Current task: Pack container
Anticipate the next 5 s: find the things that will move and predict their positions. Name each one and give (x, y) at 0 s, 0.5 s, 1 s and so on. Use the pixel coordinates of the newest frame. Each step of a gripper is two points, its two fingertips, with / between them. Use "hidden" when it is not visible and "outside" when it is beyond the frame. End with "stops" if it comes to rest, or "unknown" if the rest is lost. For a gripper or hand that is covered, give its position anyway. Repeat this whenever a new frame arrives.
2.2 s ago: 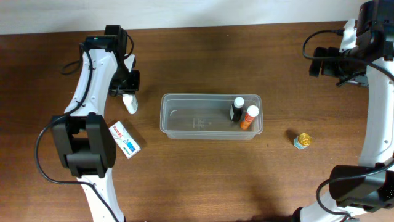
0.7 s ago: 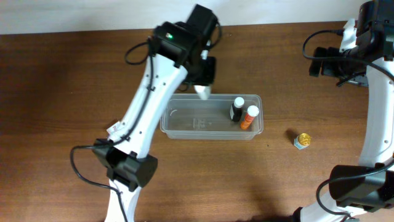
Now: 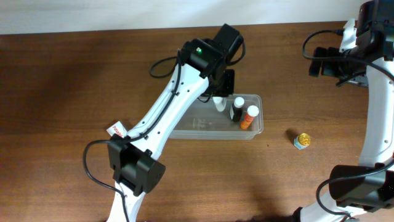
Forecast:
white bottle with clear cap: (220, 98) (220, 107) (222, 111) (223, 111) stops
robot's left gripper: (215, 92)/(224, 92) (218, 98)/(227, 98) (217, 103)/(226, 103) (218, 107)/(227, 107) (215, 104)/(232, 106) (209, 83)/(230, 86) (135, 71)/(167, 63) (119, 98)/(149, 88) (103, 127)/(132, 115) (112, 148)/(139, 134) (116, 150)/(141, 137)

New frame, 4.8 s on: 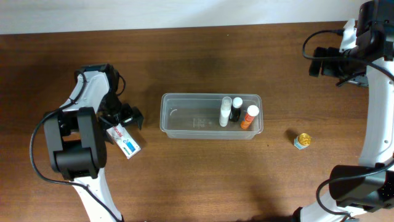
white Panadol box: (124, 140) (124, 140) (125, 141) (123, 139) (115, 96) (166, 86) (211, 86) stops
robot's left gripper: (115, 144)/(140, 131) (118, 149)/(141, 137) (118, 146)/(136, 137) (119, 142)/(131, 138) (108, 91)/(121, 91) (155, 66)/(164, 78) (188, 79)/(192, 92) (189, 46)/(200, 66) (194, 45)/(206, 63) (203, 66)/(212, 81) (205, 72)/(214, 86)

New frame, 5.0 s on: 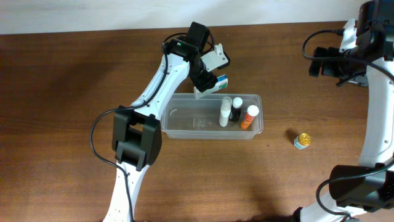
white Panadol box: (211, 86) (211, 86) (211, 86) (211, 86) (202, 83) (193, 80) (187, 96) (187, 117) (186, 124) stops
robot's left gripper: (205, 72)/(214, 86) (206, 78)/(214, 90) (208, 81)/(213, 88) (209, 82)/(212, 86) (198, 57)/(200, 61) (181, 57)/(184, 63) (184, 92)/(186, 95) (185, 113)/(186, 115) (183, 102)/(192, 124) (192, 101)/(192, 101) (189, 115)/(189, 115)

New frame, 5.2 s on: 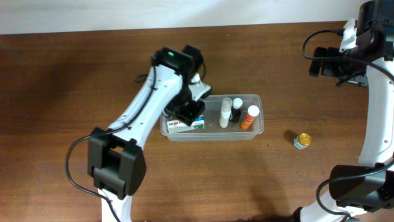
white Panadol box: (186, 124) (186, 124) (186, 122) (187, 117) stops
robot's left gripper: (191, 124)/(191, 124) (190, 129)/(190, 129) (188, 127)/(188, 127) (189, 98)/(189, 98) (90, 35)/(127, 33) (23, 50)/(60, 39) stops
robot's right gripper: (311, 70)/(344, 77) (311, 70)/(344, 77) (311, 70)/(344, 77) (310, 70)/(344, 77) (311, 70)/(344, 77) (312, 63)/(346, 70) (312, 84)/(346, 90) (298, 127)/(328, 134) (292, 143)/(316, 149) (300, 143)/(309, 145) (297, 137)/(312, 140)

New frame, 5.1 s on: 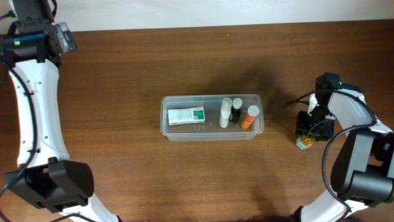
small gold-lidded jar: (305, 141) (305, 141) (310, 132) (317, 121) (302, 102) (265, 78) hidden (206, 123) (207, 126) (210, 129) (211, 129)
robot's right gripper: (298, 136)/(312, 139) (298, 138)/(310, 140) (297, 139)/(311, 142) (301, 140)/(308, 142) (322, 86)/(331, 89) (238, 83)/(246, 81) (203, 111)/(210, 107) (199, 121)/(205, 117) (203, 132)/(209, 128) (201, 132)/(211, 126) (203, 127)/(219, 118)

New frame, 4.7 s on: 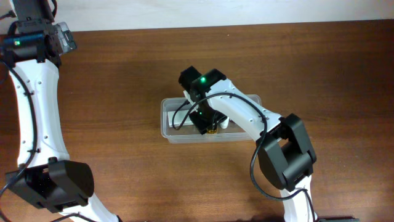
robot's right gripper: (203, 132)/(215, 124) (189, 103)/(214, 89) (207, 48)/(244, 31) (220, 41)/(259, 26) (235, 31)/(279, 9) outside (351, 129)/outside (297, 122)/(340, 116) (285, 129)/(323, 122) (279, 131)/(314, 124) (274, 135)/(307, 129)

